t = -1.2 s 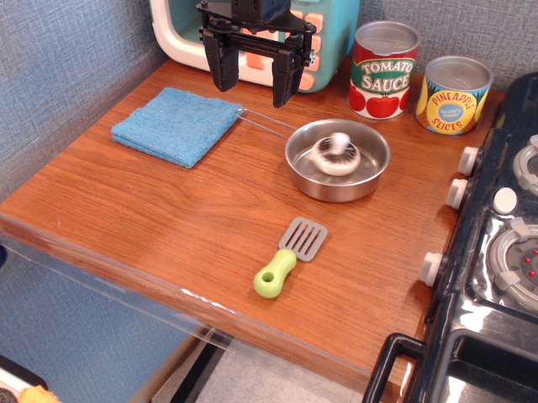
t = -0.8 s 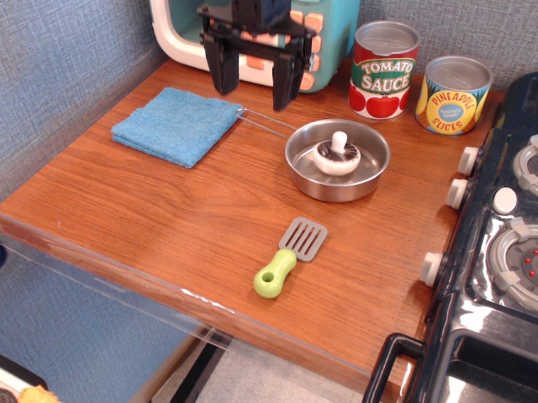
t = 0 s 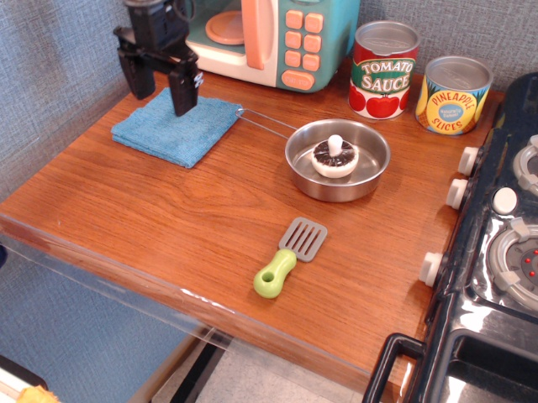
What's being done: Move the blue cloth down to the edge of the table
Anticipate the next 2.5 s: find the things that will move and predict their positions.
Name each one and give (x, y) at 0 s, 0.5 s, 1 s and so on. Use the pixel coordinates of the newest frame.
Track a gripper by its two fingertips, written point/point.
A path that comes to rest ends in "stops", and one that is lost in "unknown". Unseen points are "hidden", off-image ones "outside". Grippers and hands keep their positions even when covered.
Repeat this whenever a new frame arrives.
blue cloth: (177, 126) (177, 126) (177, 126) (173, 145) (146, 185) (120, 218)
black gripper: (142, 98)/(183, 113) (151, 116)/(190, 132) (161, 126)/(199, 143) (157, 144)/(196, 161) (127, 184)/(169, 202) (97, 217)/(143, 238)

